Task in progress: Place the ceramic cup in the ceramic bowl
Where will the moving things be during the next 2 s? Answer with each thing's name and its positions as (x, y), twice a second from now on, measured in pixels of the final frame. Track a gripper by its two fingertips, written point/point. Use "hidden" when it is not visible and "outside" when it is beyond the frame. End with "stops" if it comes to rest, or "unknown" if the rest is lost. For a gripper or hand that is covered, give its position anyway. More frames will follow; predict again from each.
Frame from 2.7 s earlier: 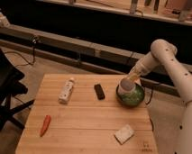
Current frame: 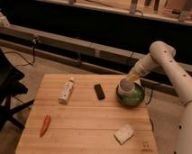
white ceramic cup: (126, 87) (126, 87) (126, 87) (126, 87) (130, 93)
robot's right gripper: (128, 83)/(128, 79) (127, 83)/(128, 79) (128, 83)/(128, 79) (128, 87)/(129, 76) (130, 89)/(132, 75)

